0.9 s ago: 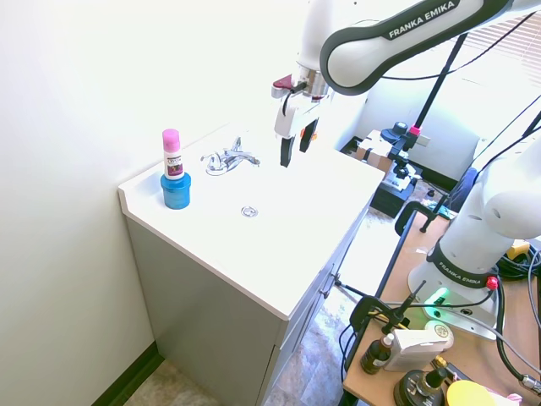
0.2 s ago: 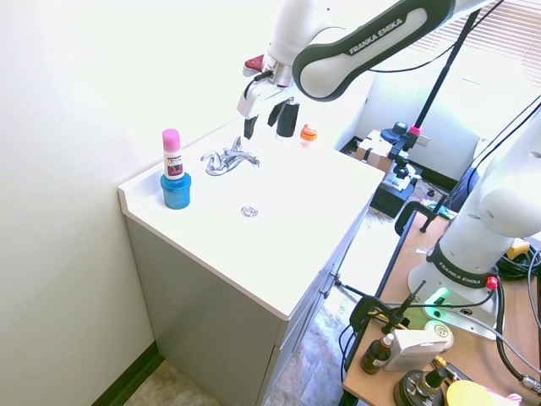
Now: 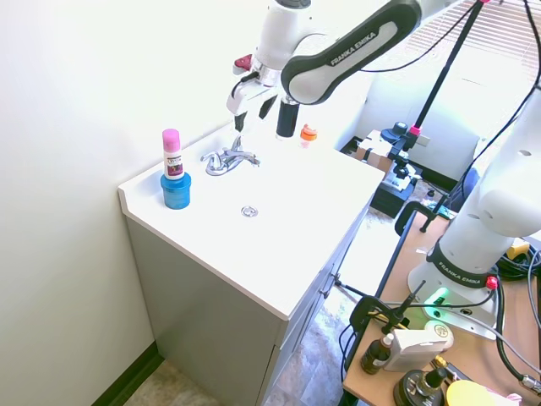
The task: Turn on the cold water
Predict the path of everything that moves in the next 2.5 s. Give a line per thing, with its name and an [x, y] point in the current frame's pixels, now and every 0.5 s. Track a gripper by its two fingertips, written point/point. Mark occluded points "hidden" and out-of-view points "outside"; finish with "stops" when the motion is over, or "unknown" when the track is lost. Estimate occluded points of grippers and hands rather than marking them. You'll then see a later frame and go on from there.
white robot gripper with black fingers: [239, 132]/[261, 118] [233, 129]/[255, 116] [238, 130]/[260, 117] [244, 133]/[265, 120] [248, 137]/[269, 124] [249, 139]/[271, 126]

